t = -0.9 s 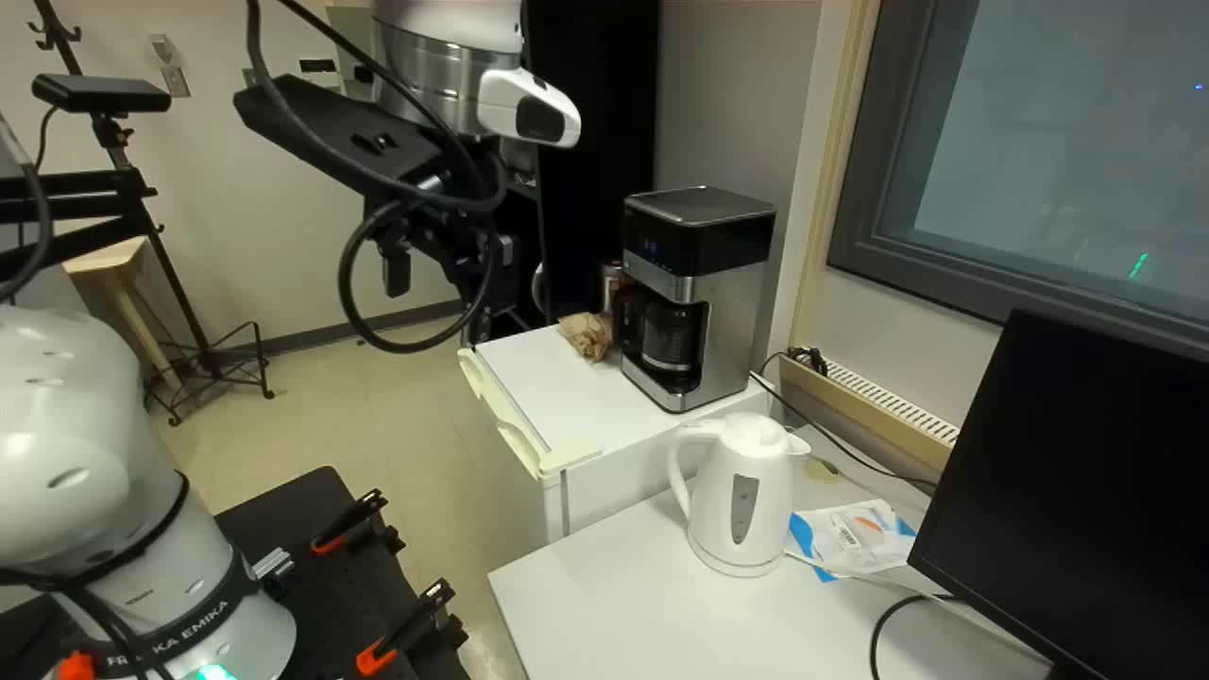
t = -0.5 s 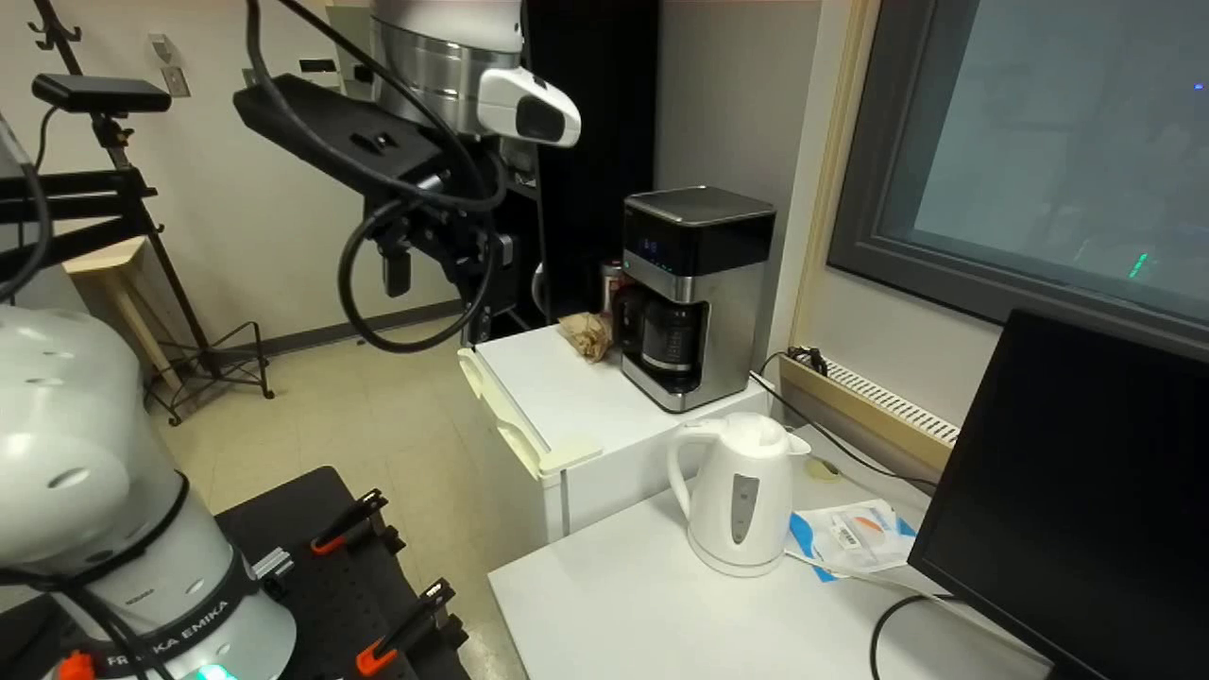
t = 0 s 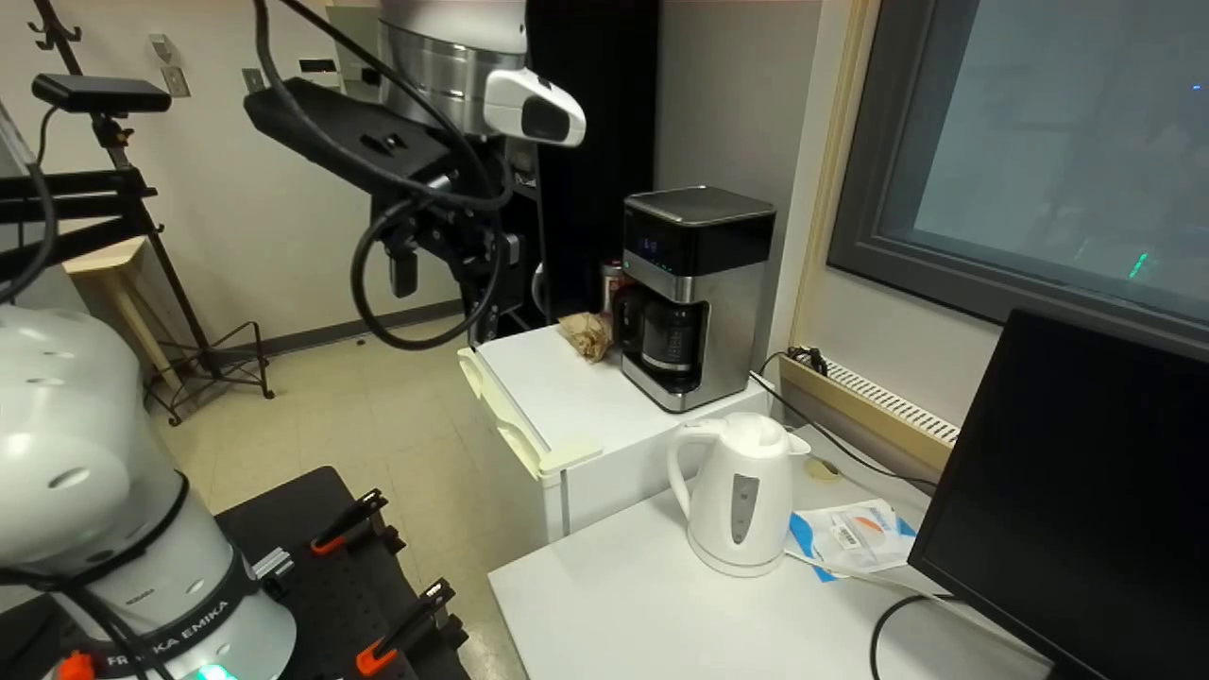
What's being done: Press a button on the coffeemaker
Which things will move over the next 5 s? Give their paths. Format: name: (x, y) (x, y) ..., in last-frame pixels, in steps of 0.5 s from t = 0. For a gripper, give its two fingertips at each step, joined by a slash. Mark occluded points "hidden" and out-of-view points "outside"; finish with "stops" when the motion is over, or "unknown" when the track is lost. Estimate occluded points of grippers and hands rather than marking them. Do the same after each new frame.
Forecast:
gripper: (483, 344)/(413, 301) (544, 332)/(473, 302) (587, 323)/(525, 310) (615, 327)/(593, 328) (639, 310)/(638, 310) (649, 290)/(648, 291) (648, 285)/(647, 285) (652, 279)/(651, 279) stops

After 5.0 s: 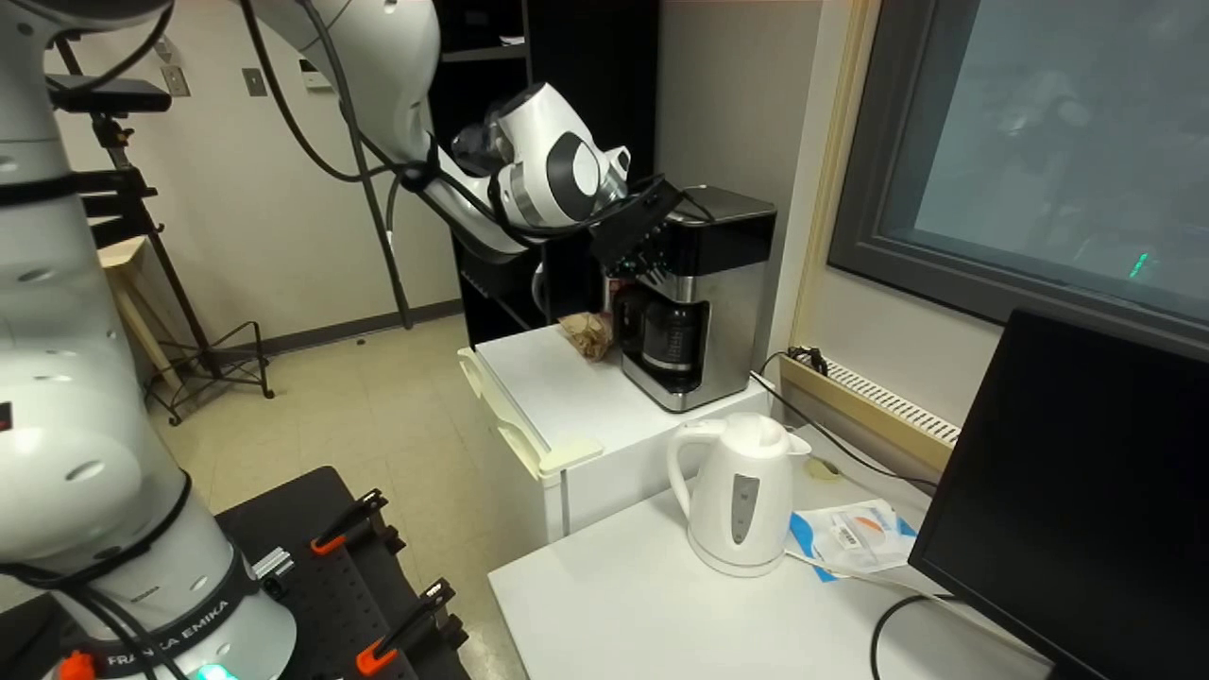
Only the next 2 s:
gripper: (660, 280)/(659, 281) (658, 281)/(657, 282) (648, 282)/(647, 283) (632, 276)/(632, 277) (614, 277)/(614, 277)

